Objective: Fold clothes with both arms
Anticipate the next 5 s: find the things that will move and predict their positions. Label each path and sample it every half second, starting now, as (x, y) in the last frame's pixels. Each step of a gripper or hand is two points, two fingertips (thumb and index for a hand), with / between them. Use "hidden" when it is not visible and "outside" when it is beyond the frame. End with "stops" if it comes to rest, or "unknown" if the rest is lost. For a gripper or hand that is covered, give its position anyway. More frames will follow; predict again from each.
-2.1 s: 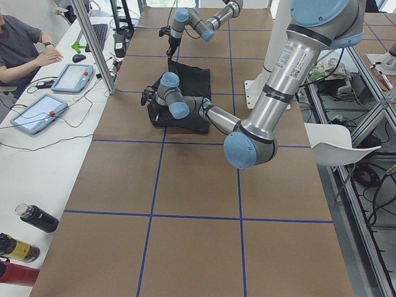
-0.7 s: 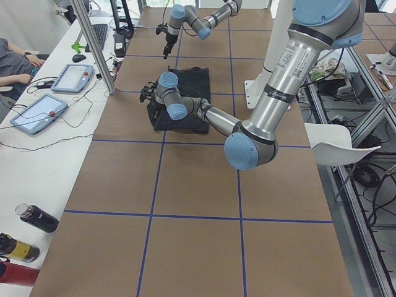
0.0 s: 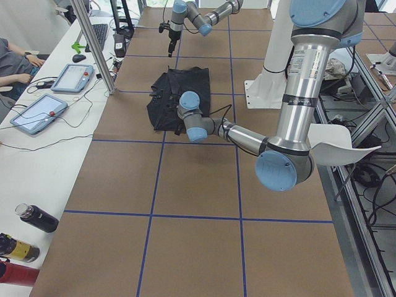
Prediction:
black shirt: (181, 101) (181, 101) (181, 101) (181, 101) (181, 102) (181, 103) (174, 106) (168, 109) (164, 112) (159, 115) (158, 116)
robot's left gripper: (177, 131)/(183, 117) (197, 134)/(201, 120) (201, 133)/(205, 121) (203, 131)/(205, 124) (204, 128)/(205, 125) (201, 128)/(201, 127) (167, 136)/(168, 136) (129, 143)/(130, 143) (117, 148)/(120, 146) (111, 151)/(123, 142) (117, 150)/(129, 139)
robot's right gripper: (170, 58)/(173, 52) (170, 57)/(173, 51) (170, 57)/(173, 51) (170, 57)/(173, 51) (170, 57)/(173, 51) (170, 58)/(173, 52) (171, 58)/(174, 52) (171, 59)/(174, 53) (172, 61)/(175, 55) (171, 69)/(174, 63) (170, 85)/(174, 79)

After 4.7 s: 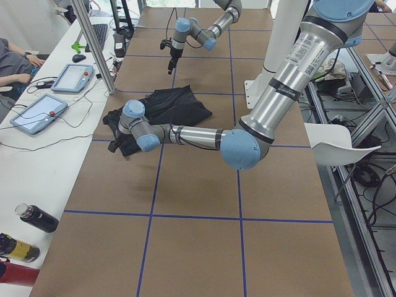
black shirt: (158, 116) (158, 116) (158, 116) (158, 116) (158, 116) (166, 110) (179, 106) (184, 105) stops
person's left hand: (40, 61)/(45, 64) (40, 61)/(45, 64) (40, 61)/(45, 64) (40, 61)/(45, 64) (40, 61)/(45, 64) (40, 59)/(42, 65) (21, 63)/(19, 70) outside outside outside outside
robot's left gripper: (114, 151)/(126, 140) (118, 150)/(129, 139) (118, 150)/(130, 139) (118, 151)/(130, 139) (118, 150)/(130, 139) (119, 150)/(130, 139) (119, 150)/(130, 139) (119, 150)/(130, 139) (119, 149)/(130, 138) (123, 147)/(134, 135) (124, 146)/(135, 134)
robot's right gripper: (170, 75)/(173, 69) (171, 88)/(176, 82) (175, 92)/(179, 87) (176, 92)/(178, 89) (176, 90)/(176, 89) (183, 81)/(183, 81) (207, 79)/(207, 79) (218, 81)/(218, 81) (213, 79)/(214, 77) (202, 83)/(204, 76) (193, 90)/(194, 87)

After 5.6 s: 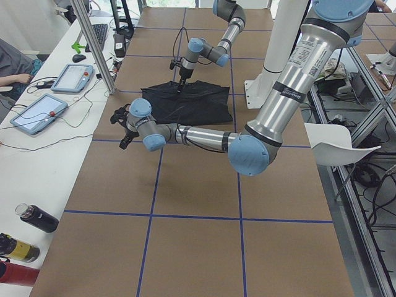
robot's right gripper: (177, 95)/(179, 92) (175, 97)/(176, 94) (176, 96)/(176, 96) (177, 93)/(177, 93) (182, 88)/(182, 88) (182, 85)/(182, 85) (182, 82)/(183, 78) (202, 84)/(205, 78) (217, 88)/(218, 82) (221, 90)/(221, 87) (221, 90)/(221, 87)

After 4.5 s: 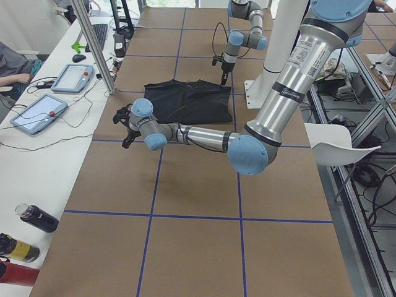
robot's left gripper: (127, 146)/(137, 134) (127, 146)/(137, 134) (127, 146)/(137, 134) (127, 146)/(137, 134) (127, 146)/(137, 134) (127, 146)/(137, 134) (130, 141)/(139, 128) (168, 127)/(172, 112) (205, 115)/(205, 101) (222, 114)/(219, 100) (228, 116)/(224, 102)
robot's right gripper: (221, 90)/(221, 87) (221, 90)/(221, 87) (220, 88)/(220, 88) (220, 82)/(220, 82) (228, 83)/(228, 83) (229, 83)/(229, 83) (215, 78)/(216, 74) (204, 70)/(206, 64) (201, 67)/(203, 62) stops

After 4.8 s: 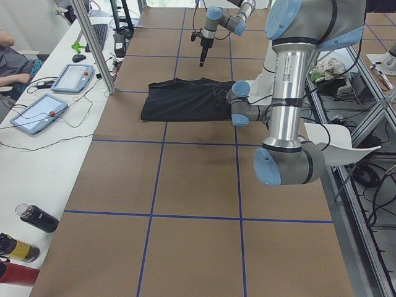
robot's left gripper: (226, 115)/(223, 101) (230, 117)/(226, 104) (232, 119)/(228, 106) (231, 116)/(228, 107) (229, 112)/(229, 112) stops
robot's right gripper: (201, 67)/(202, 62) (201, 67)/(203, 62) (201, 67)/(203, 62) (201, 67)/(203, 62) (202, 69)/(204, 64) (209, 78)/(211, 72) (216, 83)/(219, 78) (218, 85)/(221, 81) (219, 86)/(221, 83) stops

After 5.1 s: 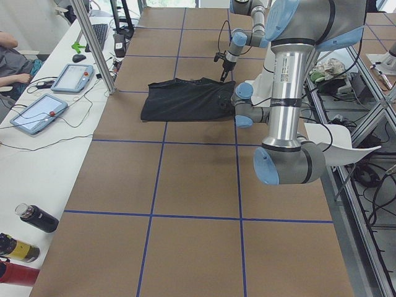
black shirt: (189, 101) (190, 99) (193, 99) (196, 99) (199, 98) (198, 98) (196, 98) (194, 98) stops
robot's left gripper: (230, 111)/(230, 111) (232, 103)/(232, 103) (240, 86)/(240, 86) (240, 79)/(240, 79) (213, 87)/(213, 87) (196, 95)/(196, 95) (187, 100)/(187, 100) (182, 109)/(182, 108) (180, 110)/(179, 101) (176, 111)/(177, 98) (175, 114)/(177, 101)
robot's right gripper: (220, 85)/(220, 85) (220, 81)/(220, 81) (229, 67)/(229, 67) (233, 61)/(233, 61) (212, 68)/(212, 67) (197, 72)/(197, 71) (188, 74)/(188, 74) (182, 78)/(182, 78) (175, 78)/(177, 75) (180, 70)/(184, 64) (198, 81)/(201, 75)

